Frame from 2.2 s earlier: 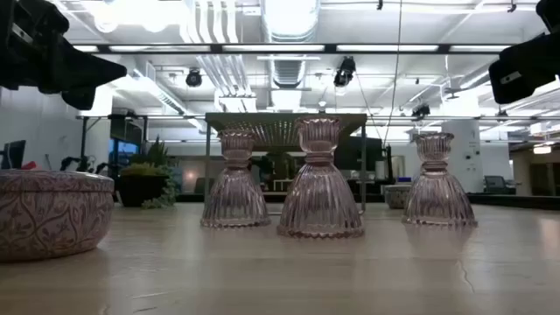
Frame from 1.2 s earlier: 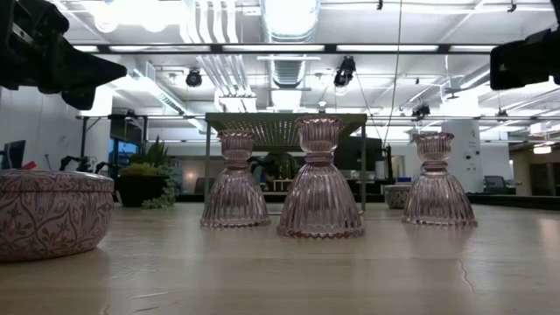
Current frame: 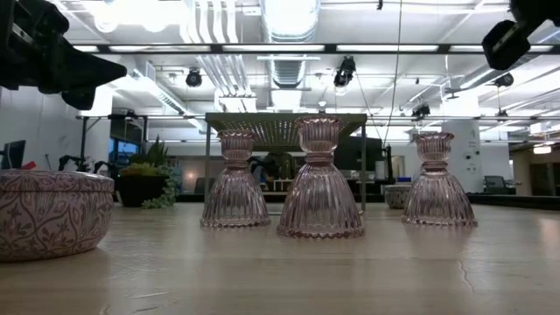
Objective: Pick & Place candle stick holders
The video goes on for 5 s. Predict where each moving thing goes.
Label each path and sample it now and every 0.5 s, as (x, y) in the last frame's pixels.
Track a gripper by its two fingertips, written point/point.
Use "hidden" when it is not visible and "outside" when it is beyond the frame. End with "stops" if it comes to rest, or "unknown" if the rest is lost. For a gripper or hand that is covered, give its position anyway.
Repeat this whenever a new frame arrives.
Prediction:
robot's right gripper: outside outside/(452, 12) (452, 34)/(438, 67) (437, 91)/(430, 107) (439, 130)/(431, 135) (436, 138)/(429, 139) (433, 143)/(427, 142) (431, 143)/(426, 142) (432, 143)/(428, 143) (419, 114)/(415, 116) (435, 145)/(429, 144)

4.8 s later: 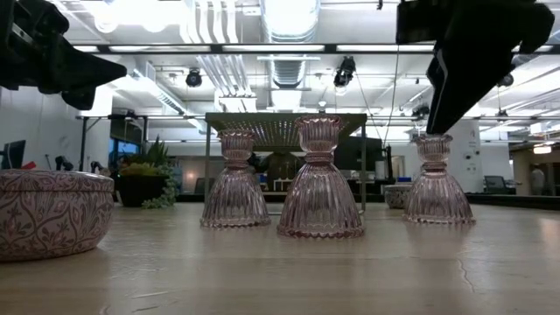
pink ribbed glass candlestick holder: (437, 179) (437, 179) (437, 179) (437, 179) (414, 135) (361, 41) (321, 43) (312, 86) (314, 107) (317, 118) (317, 121)
robot's right gripper: (435, 136)/(430, 137) (425, 146)/(420, 145) (430, 156)/(425, 154) (428, 156)/(424, 154) (407, 116)/(403, 120) outside/(355, 13) (317, 16)/(321, 24) (306, 68)/(312, 72) (309, 103)/(317, 105) (309, 107)/(318, 109) (312, 113)/(320, 114)

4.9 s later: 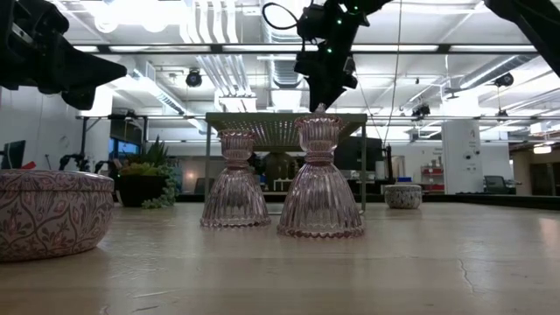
robot's right gripper: (311, 112)/(319, 113) (307, 112)/(315, 113) (304, 111)/(316, 112) (297, 91)/(312, 94) (287, 58)/(297, 67) (284, 18)/(283, 37) (305, 29)/(294, 53) (314, 80)/(300, 102) (325, 110)/(307, 128) (321, 117)/(303, 134) (320, 129)/(304, 143)

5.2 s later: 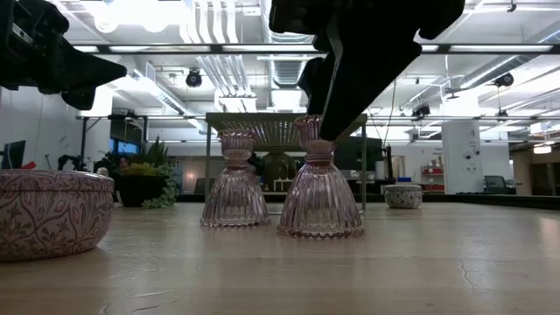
pink ribbed glass candlestick holder: (320, 178) (320, 178) (320, 178) (323, 178) (313, 116) (295, 14) (297, 29) (309, 81) (317, 108) stops
robot's right gripper: (324, 137)/(306, 149) (319, 134)/(303, 147) (318, 134)/(304, 147) (315, 137)/(306, 145) (308, 87)/(300, 100) outside (290, 6)/(291, 18) (300, 63)/(304, 69) (308, 95)/(313, 99) (308, 101)/(314, 104) (309, 104)/(315, 108)

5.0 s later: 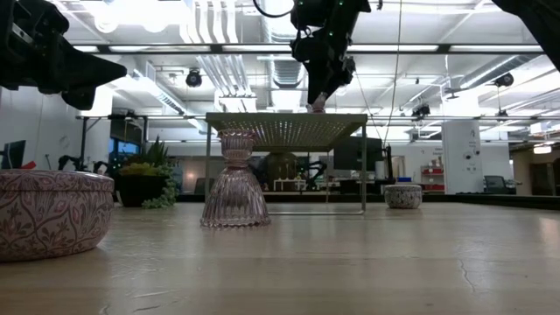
robot's right gripper: (309, 104)/(315, 108) (313, 106)/(319, 110) (308, 94)/(316, 100) (303, 53)/(313, 64) (291, 5)/(296, 25) outside/(259, 4) (245, 57)/(240, 74) (242, 113)/(235, 120) (234, 130)/(228, 133) (236, 140)/(230, 142) (241, 153)/(235, 153)

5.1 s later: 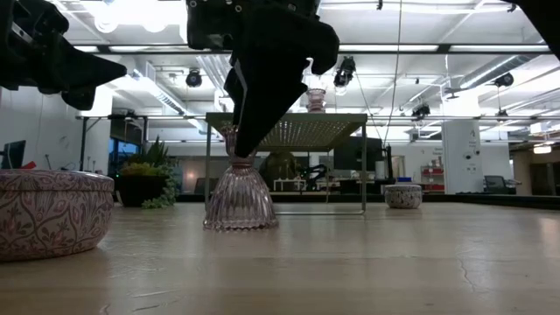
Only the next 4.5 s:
pink ribbed glass candlestick holder: (241, 179) (260, 125) (279, 70) (297, 16) (320, 43) (325, 78) (327, 95) (327, 99) stops
robot's right gripper: (241, 153)/(235, 153) (239, 145)/(235, 146) (249, 51)/(245, 62) outside/(301, 1) (317, 26)/(320, 34) (322, 66)/(326, 71) (320, 77)/(324, 81) (320, 85)/(324, 89) (315, 83)/(319, 87) (309, 72)/(314, 77)

